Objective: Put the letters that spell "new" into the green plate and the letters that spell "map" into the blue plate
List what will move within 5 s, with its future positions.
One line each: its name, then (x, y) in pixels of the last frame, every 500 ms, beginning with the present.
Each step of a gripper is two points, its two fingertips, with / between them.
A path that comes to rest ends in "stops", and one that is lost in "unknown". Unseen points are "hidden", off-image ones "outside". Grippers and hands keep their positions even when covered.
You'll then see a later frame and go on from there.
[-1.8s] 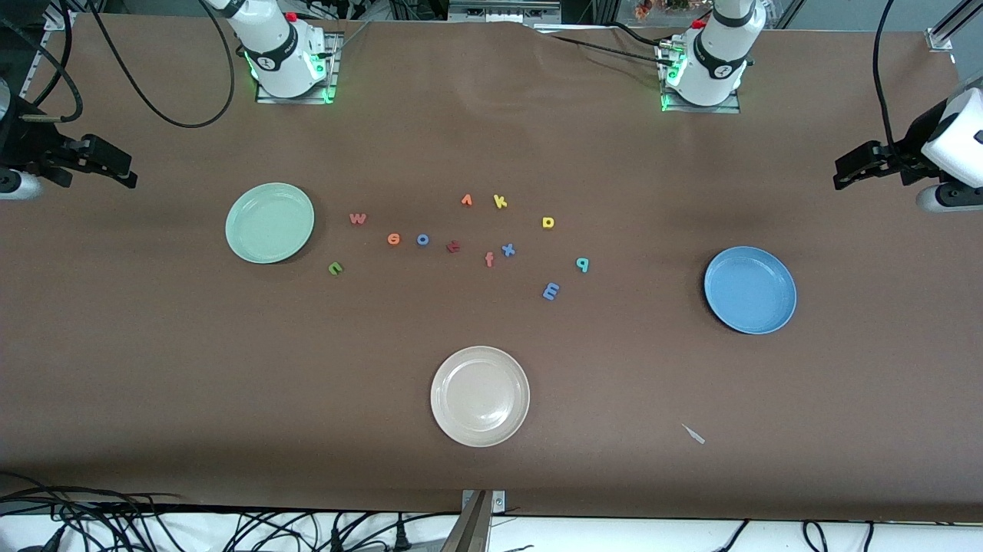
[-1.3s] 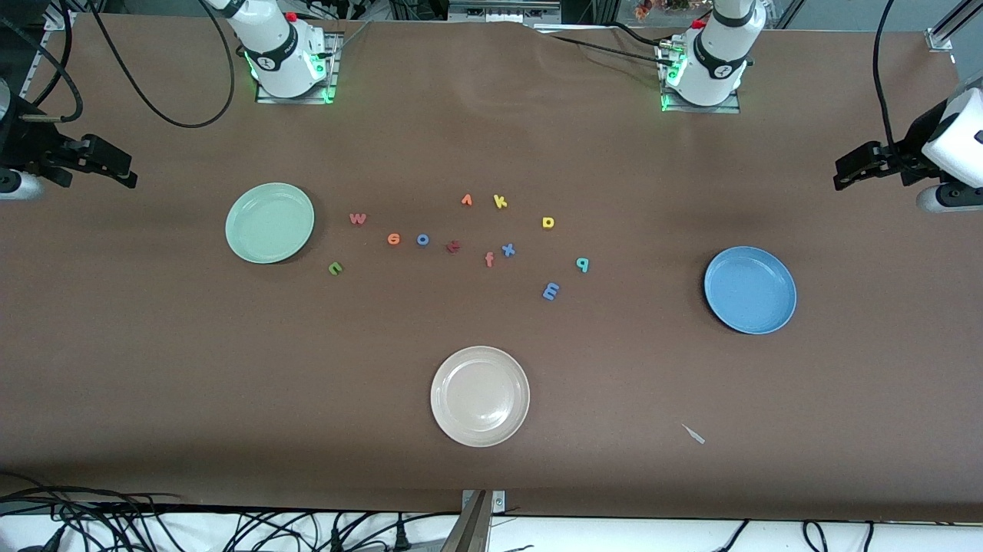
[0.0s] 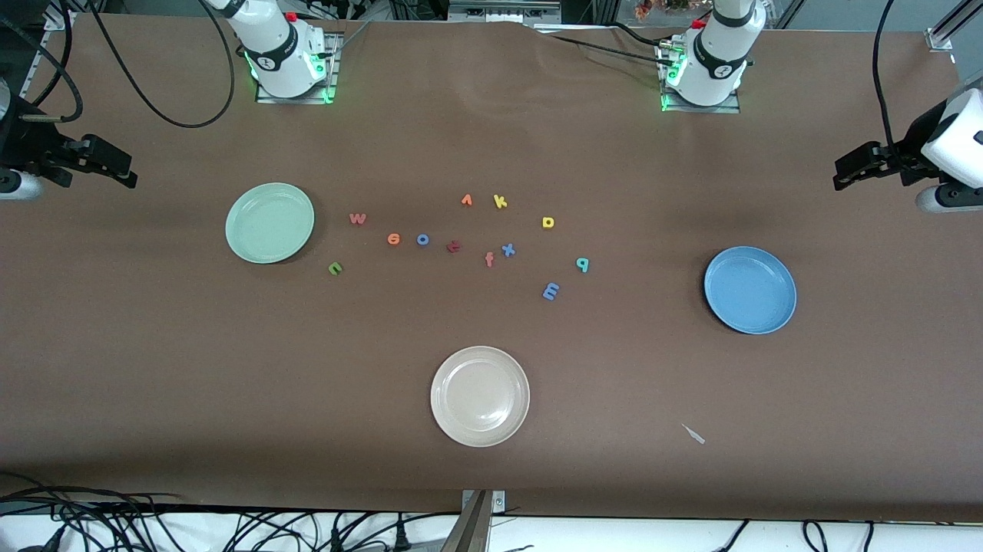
robot's left gripper: (838, 183)/(899, 179) (837, 183)/(899, 179) (806, 195)/(865, 193) (703, 226)/(755, 229) (620, 248)/(664, 255) (571, 248)/(611, 253) (557, 255)/(595, 259) (561, 256)/(594, 261) (570, 260)/(584, 263) (593, 260)/(605, 262) (678, 266)/(690, 272)
robot's right gripper: (72, 182)/(132, 183) (74, 180)/(133, 181) (112, 182)/(171, 178) (236, 229)/(284, 216) (290, 257)/(330, 242) (301, 267)/(339, 251) (319, 273)/(345, 261) (330, 273)/(340, 268) (315, 264)/(326, 259) (267, 233)/(279, 229) (255, 222)/(273, 219)

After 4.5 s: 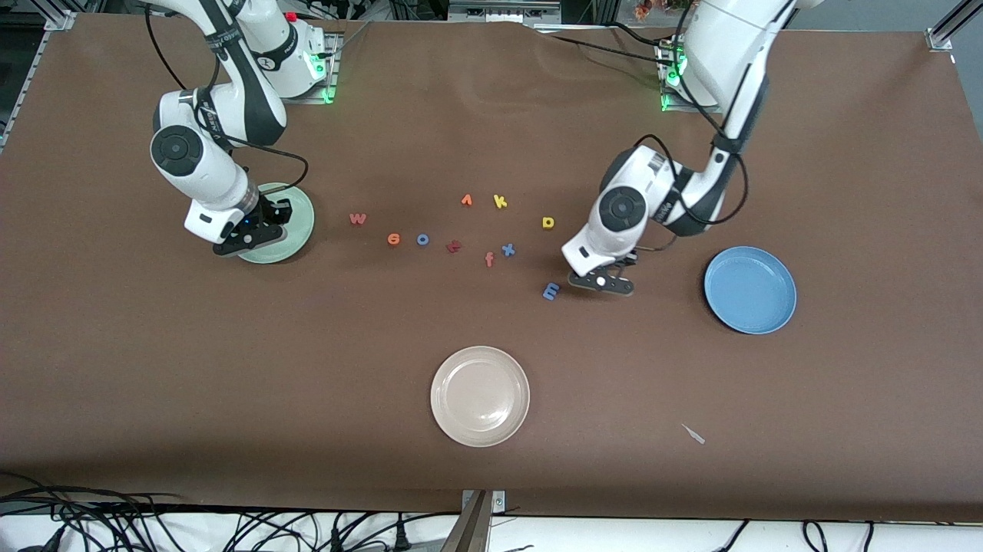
pink letter w: (358, 218) (358, 218) (358, 218) (358, 218) (358, 218) (358, 218) (358, 218) (357, 218) (335, 217) (278, 210) (284, 210)
robot's left gripper: (592, 260)/(604, 262) (676, 266)/(688, 271) (740, 274)/(751, 282) (714, 273)/(743, 294) (645, 256)/(683, 270) (575, 228)/(614, 233) (541, 213)/(580, 211) (534, 217)/(567, 214) (535, 218)/(562, 216) (541, 221)/(552, 220) (559, 227)/(570, 226)
robot's right gripper: (267, 233)/(279, 230) (255, 222)/(273, 219) (246, 227)/(285, 220) (294, 220)/(332, 222) (326, 209)/(360, 220) (341, 210)/(371, 222) (345, 213)/(369, 223) (352, 216)/(365, 221) (332, 217)/(346, 221) (261, 209)/(277, 211) (266, 204)/(289, 206)

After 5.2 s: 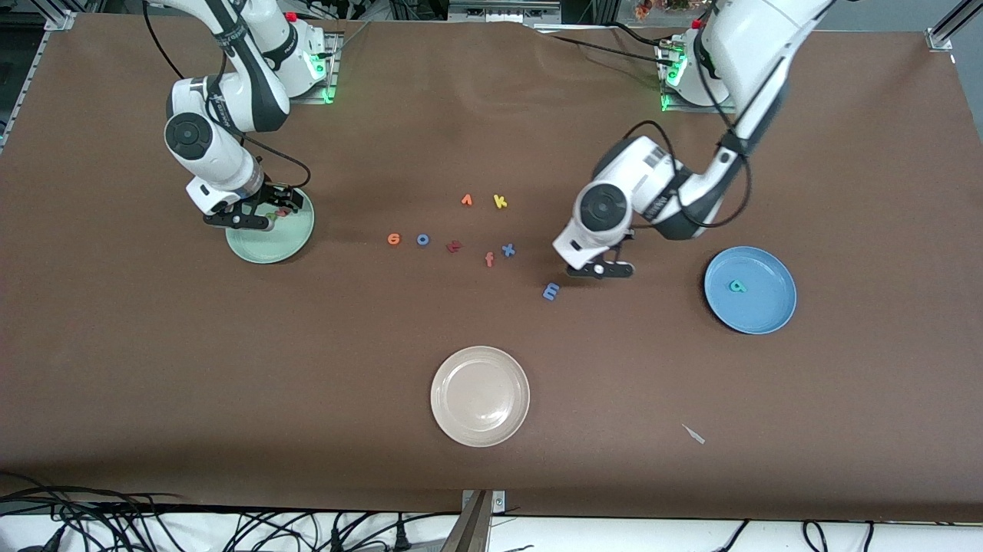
orange letter e: (393, 239) (393, 239) (393, 239) (393, 239) (393, 239) hidden (333, 241) (296, 234) stops
robot's left gripper: (589, 236)/(602, 236) (673, 257)/(686, 260) (744, 269)/(757, 276) (722, 276)/(753, 292) (636, 277)/(676, 286) (546, 273)/(586, 280) (534, 288)/(573, 295) (538, 289)/(574, 297) (538, 288)/(570, 295) (543, 291)/(562, 295) (547, 293)/(558, 295)
robot's right gripper: (257, 206)/(293, 210) (309, 216)/(347, 227) (355, 230)/(383, 249) (376, 232)/(399, 249) (385, 231)/(405, 246) (389, 237)/(397, 243) (332, 235)/(343, 241) (281, 230)/(292, 233) (266, 226)/(297, 234) (231, 230)/(277, 241) (163, 226)/(220, 236)

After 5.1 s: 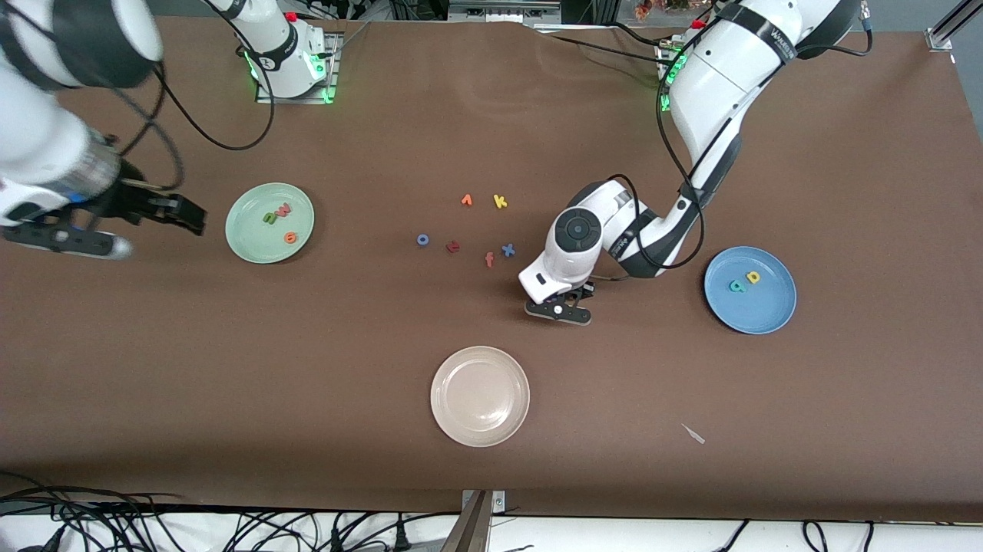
robot's left gripper: (551, 293)/(562, 296) (630, 294)/(642, 297) (718, 288)/(729, 295) (739, 284)/(757, 299) (772, 272)/(810, 298) (785, 269)/(831, 289) (801, 243)/(856, 250) (823, 191)/(890, 194) (825, 183)/(889, 184) stops
robot's right gripper: (142, 220)/(199, 230) (66, 190)/(123, 201) (93, 187)/(150, 196) stops

